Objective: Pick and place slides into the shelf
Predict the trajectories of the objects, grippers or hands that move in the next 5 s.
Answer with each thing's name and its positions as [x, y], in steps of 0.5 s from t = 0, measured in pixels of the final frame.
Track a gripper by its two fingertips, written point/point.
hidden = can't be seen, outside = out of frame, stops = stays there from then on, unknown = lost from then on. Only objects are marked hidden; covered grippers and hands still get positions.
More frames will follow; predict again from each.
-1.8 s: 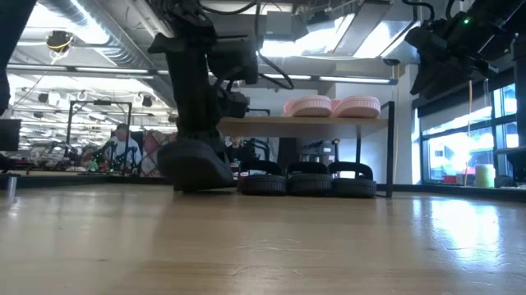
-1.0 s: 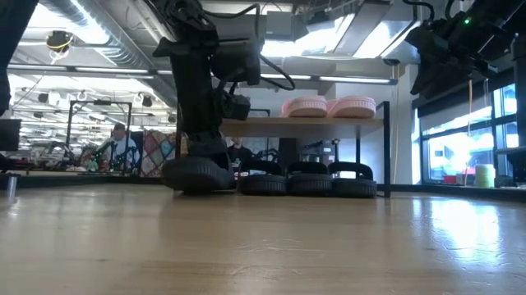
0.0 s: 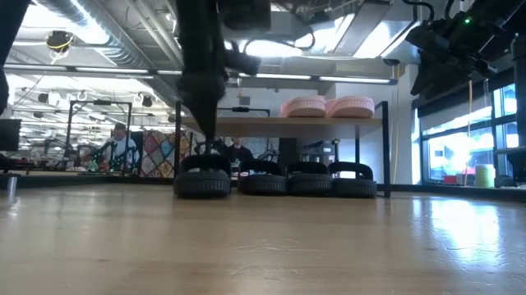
robot's left gripper: [212, 132]/[211, 139] [227, 108]/[227, 95] [196, 156]/[199, 143] [196, 170]/[199, 161] [193, 185]/[197, 181] [201, 182]/[206, 182] [204, 181]/[210, 182] [198, 189]/[197, 183] [210, 67]/[202, 37] [174, 37]/[175, 22] [148, 43]/[150, 30]
robot's right gripper: [415, 93]/[428, 98] [417, 94]/[430, 99] [419, 96]/[432, 100] [419, 96]/[432, 100] [419, 96]/[432, 100] [419, 96]/[432, 100] [419, 96]/[432, 100] [419, 96]/[432, 100] [419, 95]/[431, 99] [410, 60]/[421, 67] [412, 34]/[417, 44]

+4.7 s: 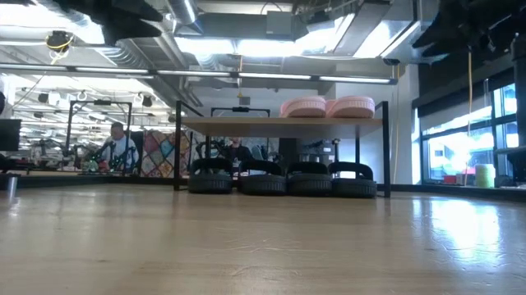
robot's left gripper: [163, 34]/[164, 21] [139, 59]/[141, 47] [137, 79]/[140, 68] [140, 96]/[143, 86] [140, 94]/[142, 90] stops
robot's right gripper: [415, 47]/[424, 55] [416, 32]/[419, 44] [420, 34]/[421, 47] [411, 44]/[412, 56] [408, 55]/[409, 67] [405, 68]/[407, 79] [404, 83]/[406, 91] stops

